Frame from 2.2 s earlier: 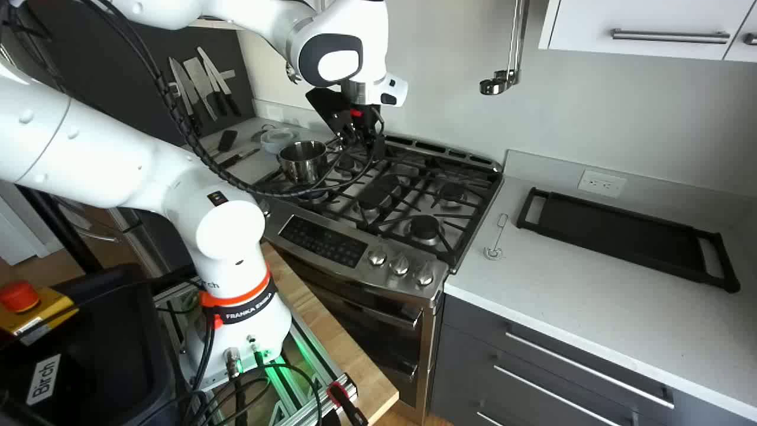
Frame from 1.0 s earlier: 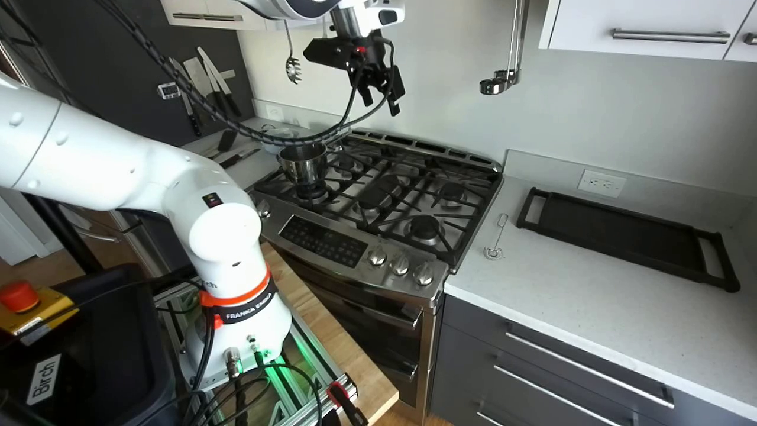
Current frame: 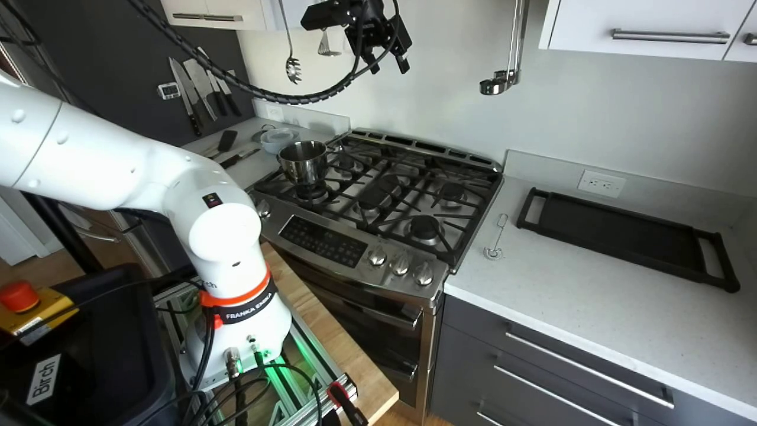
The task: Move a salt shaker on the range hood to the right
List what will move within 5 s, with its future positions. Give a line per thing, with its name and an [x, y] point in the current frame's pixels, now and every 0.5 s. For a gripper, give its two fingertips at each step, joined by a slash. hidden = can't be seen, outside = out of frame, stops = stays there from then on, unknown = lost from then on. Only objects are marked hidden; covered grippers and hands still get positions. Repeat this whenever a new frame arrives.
gripper: [406, 70]/[378, 73] [408, 39]/[378, 51] outside/[380, 4] outside outside outside outside outside outside outside outside

